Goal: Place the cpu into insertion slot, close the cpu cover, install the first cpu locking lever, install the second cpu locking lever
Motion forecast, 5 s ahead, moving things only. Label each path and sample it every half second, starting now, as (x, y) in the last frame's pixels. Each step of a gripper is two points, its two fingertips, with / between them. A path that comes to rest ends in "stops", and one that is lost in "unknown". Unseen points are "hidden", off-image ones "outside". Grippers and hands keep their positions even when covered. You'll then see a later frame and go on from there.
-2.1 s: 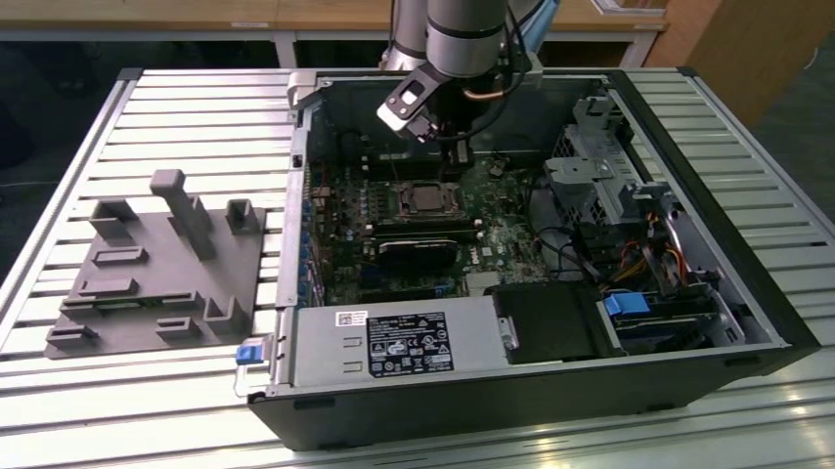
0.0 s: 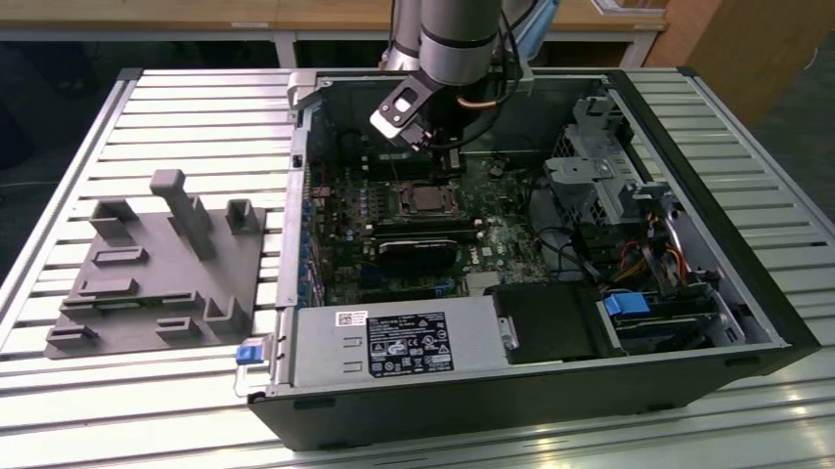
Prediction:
metal CPU socket cover: (441, 181) (438, 184) (435, 186) (432, 189) (429, 192) stops
gripper: (440, 193)/(440, 193) (436, 195)/(436, 194) (427, 197)/(427, 196) (424, 199)/(424, 199) (419, 202)/(419, 202) stops

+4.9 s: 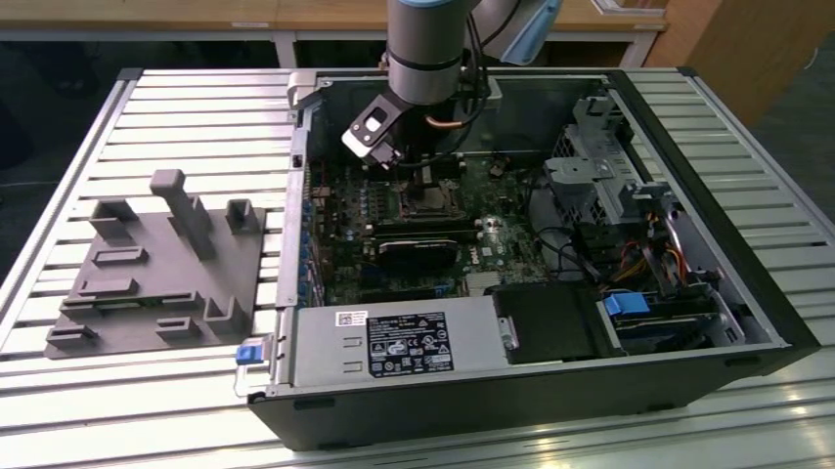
gripper: (417, 204)/(417, 204) (418, 201)/(418, 200) (420, 201)/(420, 200) (425, 200)/(425, 200) (428, 200)/(428, 200) (430, 200)/(430, 200) (430, 199)/(430, 199) (431, 196)/(431, 195) (431, 190)/(431, 190) (432, 181)/(432, 181) (433, 170)/(433, 169)

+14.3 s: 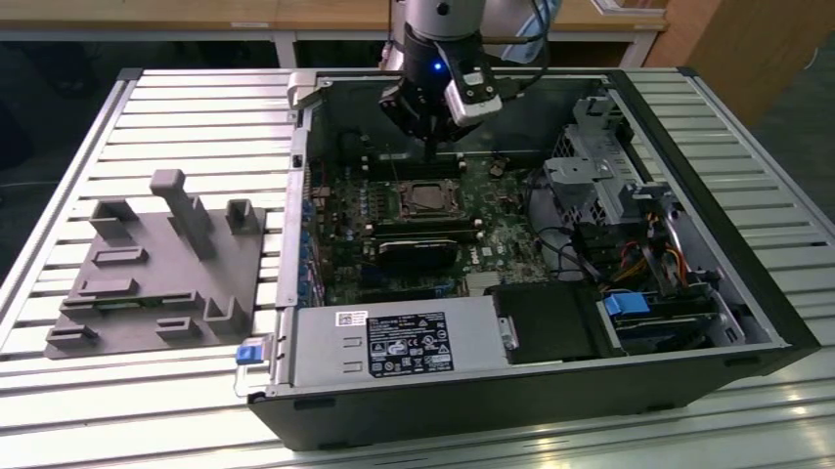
gripper: (431, 172)/(430, 172) (431, 172)/(430, 172) (430, 171)/(429, 171) (427, 172)/(427, 172) (420, 172)/(420, 172) (417, 173)/(416, 173) (412, 175)/(412, 175) (403, 176)/(402, 176) (397, 175)/(396, 175) (391, 175)/(391, 175) (388, 175)/(387, 175)

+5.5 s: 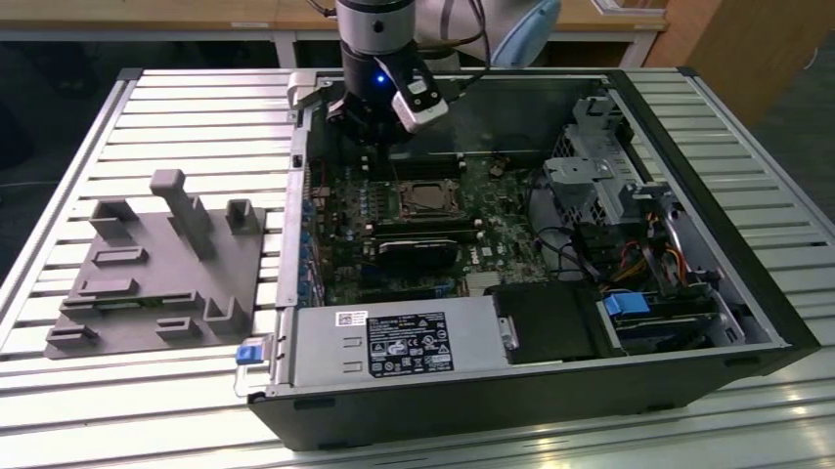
thin metal CPU locking lever: (394, 168) (394, 168) (394, 168) (394, 168) (394, 168) (399, 166) (407, 166) (418, 171) stops
gripper: (385, 174)/(385, 174) (384, 172)/(383, 172) (383, 170)/(383, 170) (384, 169)/(383, 169) (387, 169)/(386, 169) (394, 169)/(393, 169) (403, 169)/(403, 169) (411, 169)/(410, 169) stops

